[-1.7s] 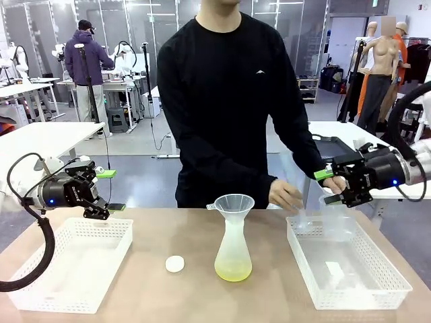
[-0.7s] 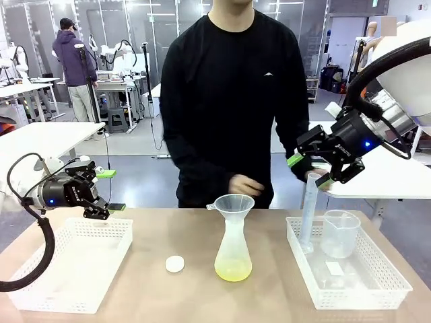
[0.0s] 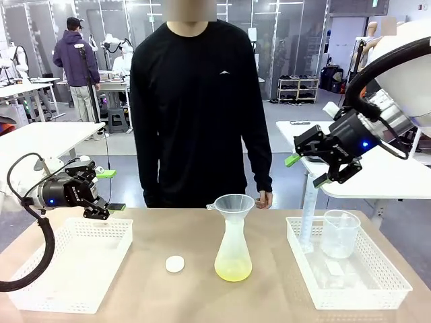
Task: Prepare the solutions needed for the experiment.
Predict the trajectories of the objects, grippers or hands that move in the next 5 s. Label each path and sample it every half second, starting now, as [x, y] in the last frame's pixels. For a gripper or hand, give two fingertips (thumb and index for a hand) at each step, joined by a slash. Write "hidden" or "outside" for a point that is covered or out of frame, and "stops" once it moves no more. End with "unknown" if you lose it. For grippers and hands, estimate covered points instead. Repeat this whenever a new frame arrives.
clear plastic funnel: [233, 213] [233, 213] [233, 213] [233, 213] [233, 213] [233, 213] [233, 213] [232, 209] [234, 198] [236, 178] [247, 172]
hand on the right: [262, 205]/[257, 205] [259, 206]/[256, 207] [256, 206]/[254, 209] [256, 207]/[254, 211] [258, 207]/[255, 212] [257, 208]/[255, 213] [255, 208]/[253, 213] [253, 207]/[251, 212] [250, 207]/[248, 212] [245, 206]/[247, 211] [245, 206]/[247, 211]
robot's right gripper: [310, 186]/[285, 165] [282, 194]/[255, 176] [270, 196]/[242, 179] [267, 206]/[239, 189] [261, 211]/[238, 197] [251, 210]/[242, 204] [245, 210]/[245, 210] [246, 210]/[245, 209] [251, 199]/[249, 198] [252, 178]/[251, 178] [257, 172]/[256, 171]

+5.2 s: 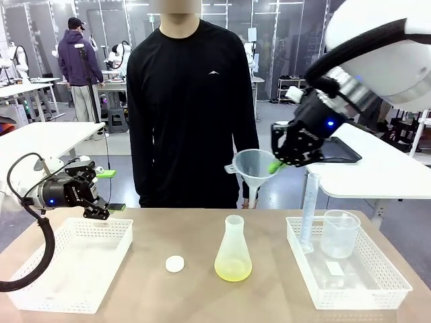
clear plastic funnel: [255, 172] [334, 173] [338, 197] [338, 225] [337, 247] [342, 252] [347, 257] [350, 259] stops
conical flask with yellow liquid: [234, 251] [234, 251] [234, 251] [224, 240] [212, 221] [216, 212] [221, 204] [220, 200] [218, 197] stops
white screw cap: [175, 264] [175, 264] [175, 264] [175, 264] [175, 264] [175, 264] [175, 264] [188, 230] [204, 189] [213, 164] [215, 165]
hand on the left: outside outside outside outside outside outside [181, 236]/[174, 250] [191, 210]/[187, 223] [204, 179]/[203, 190] [212, 160]/[209, 169] [223, 160]/[217, 165]
hand on the right: [245, 206]/[246, 211] [240, 201]/[245, 205] [230, 215]/[246, 225] [221, 210]/[233, 227] [217, 188]/[215, 206] [216, 183]/[219, 196] [216, 177]/[224, 186] [218, 172]/[222, 182] [221, 167]/[219, 179] [222, 163]/[217, 177] [226, 163]/[220, 178]
robot's right gripper: [274, 172]/[273, 171] [356, 175]/[355, 174] [367, 187]/[366, 186] [355, 232]/[353, 231] [357, 249]/[344, 240] [360, 247]/[339, 233] [362, 249]/[338, 233] [360, 247]/[336, 231] [317, 208]/[303, 188] [291, 206]/[289, 182] [297, 213]/[297, 188]

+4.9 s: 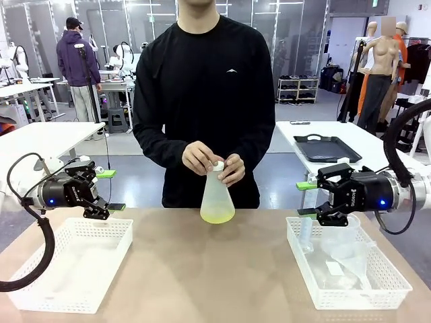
conical flask with yellow liquid: [218, 195] [220, 194] [221, 192] [219, 192] [213, 213] [206, 242] [205, 256] stops
white screw cap: [215, 166] [218, 164] [219, 163] [218, 164] [212, 183] [206, 211] [205, 225] stops
hand on the left: [223, 161]/[217, 165] [221, 159]/[218, 168] [215, 154]/[214, 163] [219, 156]/[217, 168] [223, 179]/[218, 193] [219, 208]/[209, 221] [208, 209]/[201, 219] [176, 202]/[171, 208] [155, 209]/[150, 219] [181, 208]/[176, 217] [233, 192]/[231, 199]
hand on the right: [226, 163]/[219, 178] [228, 162]/[223, 177] [228, 160]/[224, 175] [227, 161]/[223, 176] [234, 170]/[233, 181] [249, 184]/[250, 189] [260, 198]/[259, 200] [252, 198]/[250, 201] [245, 194]/[244, 197] [249, 191]/[250, 195] [260, 185]/[256, 185]
robot's left gripper: [115, 177]/[124, 206] [115, 177]/[124, 206] [115, 177]/[124, 206] [115, 177]/[124, 206] [115, 177]/[124, 206] [115, 177]/[124, 206] [115, 177]/[124, 206] [115, 177]/[124, 206] [115, 177]/[124, 206] [130, 181]/[137, 204] [163, 198]/[161, 198]

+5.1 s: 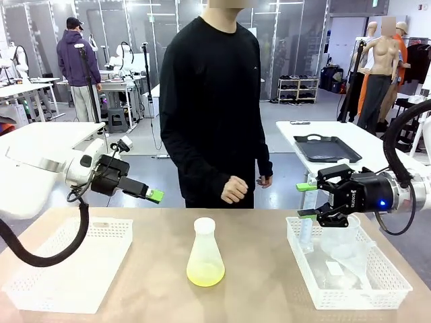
clear plastic funnel: [352, 260] [352, 260] [352, 260] [339, 234] [329, 175] [328, 141] [332, 139] [334, 141] stops
clear graduated cylinder: [308, 214] [308, 214] [308, 214] [305, 193] [297, 147] [299, 121] [308, 123] [310, 126] stops
clear plastic beaker: [339, 234] [339, 234] [339, 234] [332, 213] [321, 162] [319, 132] [324, 134] stops
white perforated plastic basket: [345, 264] [345, 264] [345, 264] [330, 237] [317, 178] [317, 146] [323, 144] [325, 146] stops
hand on the left: [247, 187]/[246, 193] [301, 237]/[305, 247] [337, 276]/[348, 294] [323, 252]/[326, 265] [317, 184]/[317, 194] [322, 148]/[321, 155] [329, 144]/[327, 151] [332, 146]/[330, 152] [333, 146]/[331, 153] [334, 147]/[332, 153] [336, 147]/[335, 153]
hand on the right: [263, 184]/[258, 182] [287, 187]/[278, 188] [297, 203]/[292, 210] [308, 198]/[309, 207] [303, 156]/[307, 160] [303, 129]/[306, 132] [311, 127]/[313, 131] [314, 130]/[316, 133] stops
robot's left gripper: [163, 198]/[161, 199] [160, 199]/[160, 202] [169, 172]/[173, 167] [170, 171]/[175, 164] [174, 167]/[179, 155] [185, 190]/[186, 169] [180, 197]/[181, 175] [181, 199]/[183, 179] [188, 200]/[194, 179] [188, 206]/[199, 183] [186, 223]/[200, 201]

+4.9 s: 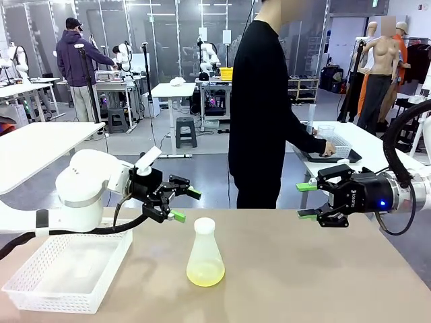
hand on the left: [335, 147]/[334, 153] [341, 146]/[339, 155] [345, 146]/[341, 155] stops
robot's left gripper: [186, 220]/[201, 198] [186, 222]/[200, 200] [189, 227]/[202, 207] [188, 233]/[203, 214] [190, 240]/[207, 220] [191, 250]/[209, 230] [192, 250]/[209, 230] [197, 244]/[210, 225] [198, 248]/[213, 230] [196, 238]/[211, 219] [195, 247]/[211, 228]

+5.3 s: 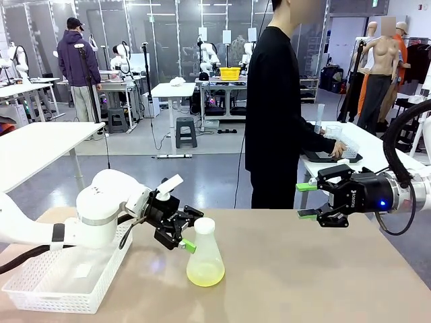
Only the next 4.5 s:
conical flask with yellow liquid: [205, 256] [205, 256] [205, 256] [204, 259] [204, 259] [203, 245] [199, 228] [181, 211] [123, 203] [91, 212]
white screw cap: [205, 225] [205, 225] [205, 225] [204, 227] [203, 226] [202, 214] [197, 198] [180, 182] [118, 174] [80, 183]
robot's left gripper: [196, 252]/[212, 233] [199, 247]/[213, 226] [203, 249]/[215, 232] [208, 245]/[214, 237] [209, 242]/[212, 238] [205, 239]/[212, 229] [203, 215]/[210, 205] [182, 199]/[188, 189] [129, 192]/[135, 180] [85, 194]/[91, 183]

